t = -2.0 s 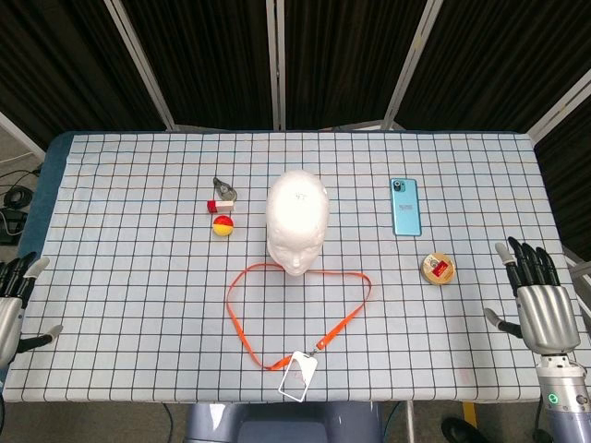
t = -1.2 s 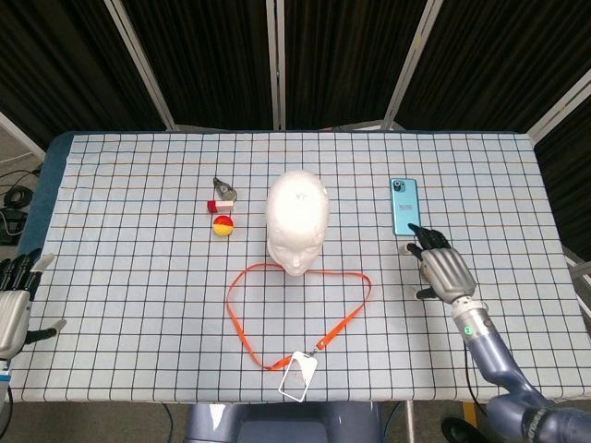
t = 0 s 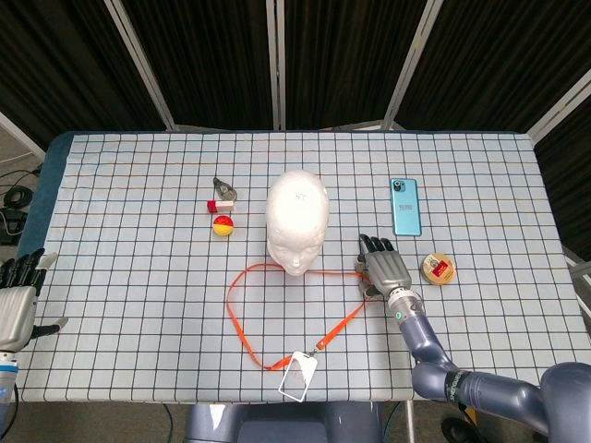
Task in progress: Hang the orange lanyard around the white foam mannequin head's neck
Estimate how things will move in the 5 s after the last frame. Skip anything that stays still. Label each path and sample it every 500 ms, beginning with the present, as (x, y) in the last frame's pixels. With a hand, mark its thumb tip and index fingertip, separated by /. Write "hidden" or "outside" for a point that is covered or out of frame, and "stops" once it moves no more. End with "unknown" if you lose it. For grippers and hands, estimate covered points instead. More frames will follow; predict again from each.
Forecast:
red and yellow ball: (223, 225) (223, 225) (223, 225) (223, 225) (227, 224) (236, 222) (235, 222) (233, 222) (225, 222) stops
left robot hand: (66, 318)/(56, 254) (78, 316)/(69, 252) (164, 281)/(169, 246) (213, 271)/(220, 249) (235, 272)/(241, 251) (252, 270)/(261, 251) (254, 269)/(262, 249) (255, 274)/(262, 256) (250, 276)/(256, 263) (247, 273)/(251, 265) (247, 272)/(250, 267)

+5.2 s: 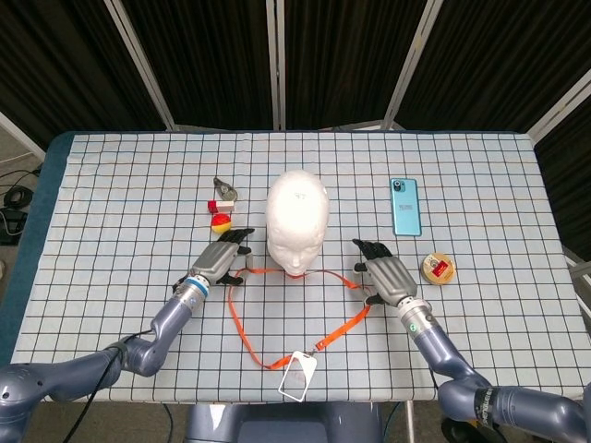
orange lanyard with badge holder: (298, 335) (296, 340) (292, 336) (288, 310) (291, 271) (295, 248) (297, 231) (306, 231) (318, 241) stops
left robot hand: (247, 272)/(249, 268) (237, 278)/(241, 277) (224, 275)/(228, 273) (217, 251)/(220, 247) (221, 227)/(224, 222) (221, 200)/(225, 197) (223, 183)/(227, 180) (228, 181)/(227, 155) (218, 196)/(209, 133) (161, 224)/(155, 157) (98, 278)/(88, 210)
right robot hand: (358, 288)/(360, 284) (359, 301)/(358, 298) (358, 302)/(356, 299) (352, 279)/(350, 275) (351, 248)/(349, 244) (355, 219)/(354, 215) (356, 193)/(355, 189) (359, 178)/(361, 148) (382, 181)/(383, 121) (438, 213)/(422, 171) (427, 276)/(400, 244)

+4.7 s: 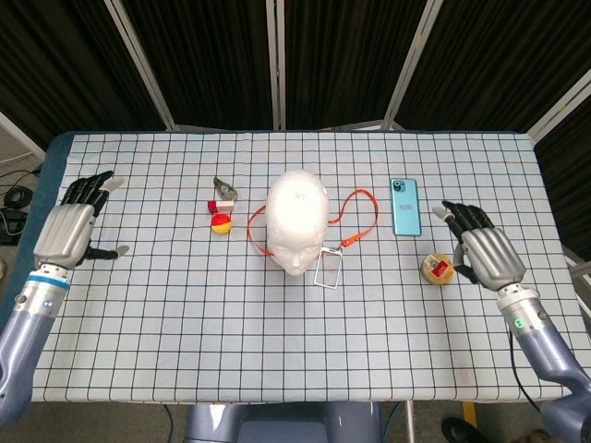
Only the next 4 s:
orange lanyard with badge holder: (318, 239) (318, 239) (318, 239) (317, 240) (314, 244) (312, 252) (312, 267) (313, 284) (315, 295)
left robot hand: (127, 247)/(123, 180) (78, 299)/(65, 231) (78, 300)/(65, 232) (79, 299)/(66, 232) (81, 299)/(68, 231) (82, 299)/(69, 232) (83, 300)/(71, 233) (85, 301)/(73, 234) (86, 302)/(76, 235)
right robot hand: (458, 246)/(434, 209) (406, 296)/(377, 268) (364, 296)/(338, 272) (346, 298)/(320, 280) (341, 307)/(315, 291) (341, 327)/(313, 311) (345, 354)/(313, 337) (352, 378)/(317, 364) (356, 389)/(319, 375)

